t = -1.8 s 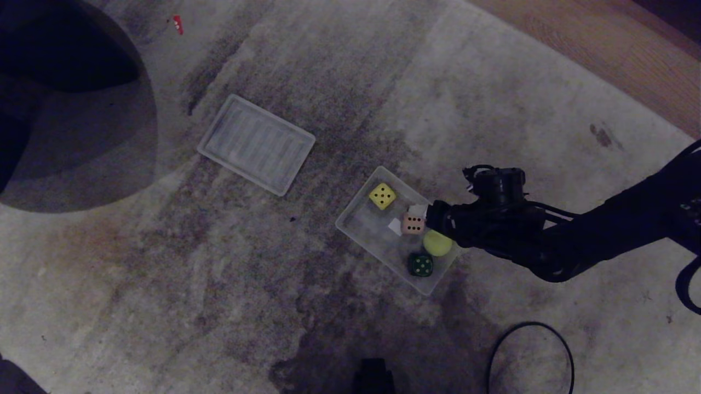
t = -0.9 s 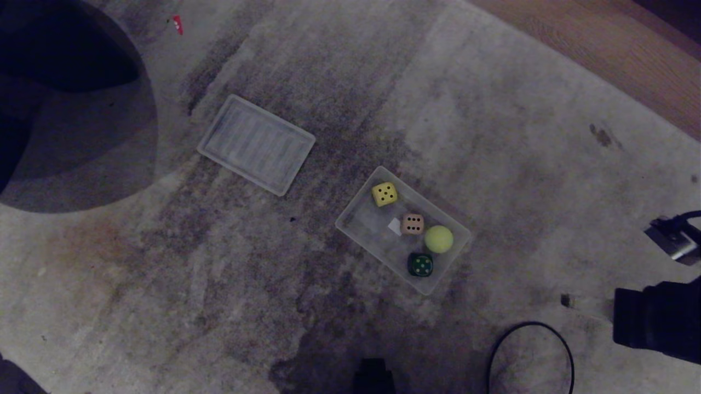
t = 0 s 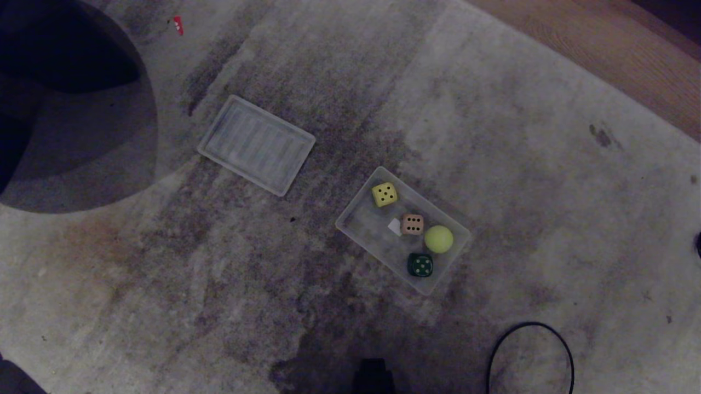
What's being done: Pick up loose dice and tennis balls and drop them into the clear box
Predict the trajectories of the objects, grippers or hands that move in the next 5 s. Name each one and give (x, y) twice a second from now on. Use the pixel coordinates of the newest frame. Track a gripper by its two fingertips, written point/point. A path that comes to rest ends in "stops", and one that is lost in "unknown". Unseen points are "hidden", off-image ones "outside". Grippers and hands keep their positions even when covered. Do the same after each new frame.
yellow-green tennis ball: hidden hidden hidden hidden hidden hidden (34, 64) (71, 90) (100, 114) (129, 138) (151, 159)

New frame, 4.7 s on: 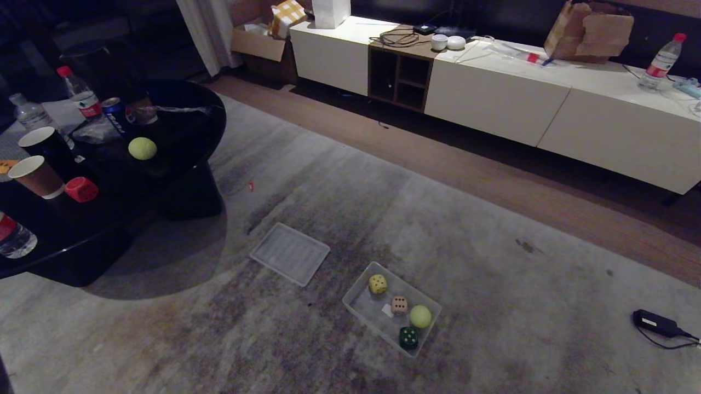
yellow-green tennis ball: (142, 149) (158, 168) (173, 187) (182, 200) (221, 193) (294, 180) (369, 175) (442, 175) (449, 176) (456, 187) (467, 200)

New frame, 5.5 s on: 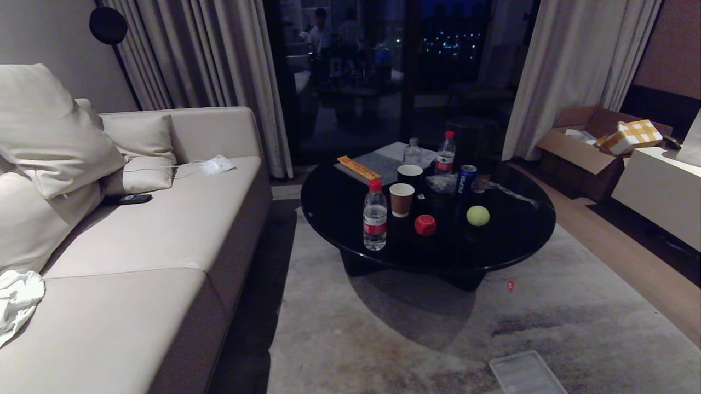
yellow-green tennis ball: (478, 216) (492, 235) (509, 260) (528, 287) (538, 300) (542, 299) (553, 294) (564, 290) stops

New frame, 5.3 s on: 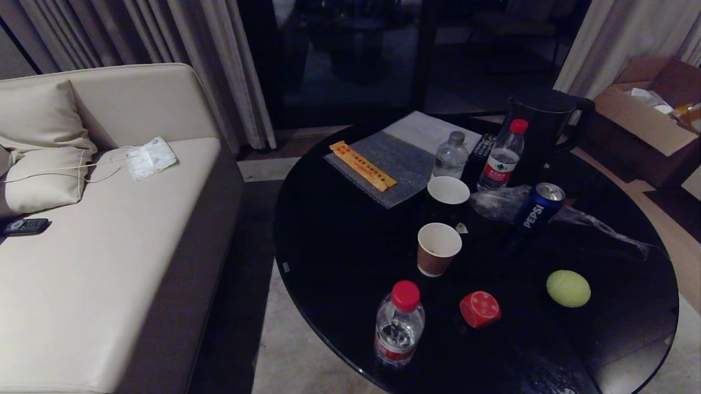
robot's right gripper: outside outside outside outside (665, 304)/(667, 304) (593, 279)/(599, 279) (556, 272)/(593, 274) (551, 275)/(600, 275) (542, 278)/(594, 277) (536, 280)/(588, 278) (544, 284)/(575, 281)

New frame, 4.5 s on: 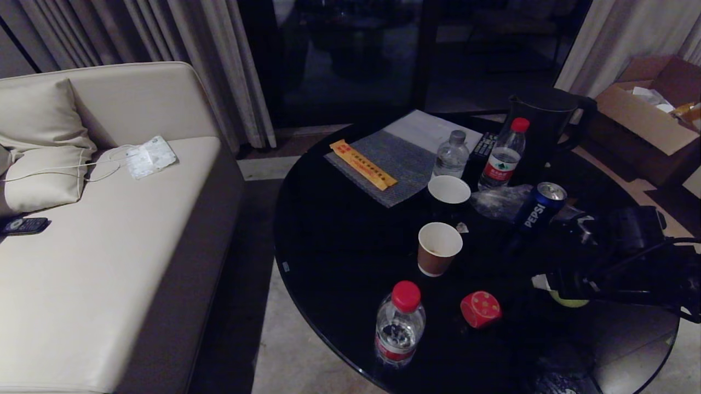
yellow-green tennis ball: (568, 289) (570, 289) (586, 291) hidden hidden hidden hidden hidden hidden hidden hidden
robot's right gripper: (536, 280)/(588, 278) (545, 284)/(575, 282) (563, 287)/(594, 283) (619, 336)/(658, 332) outside outside stops

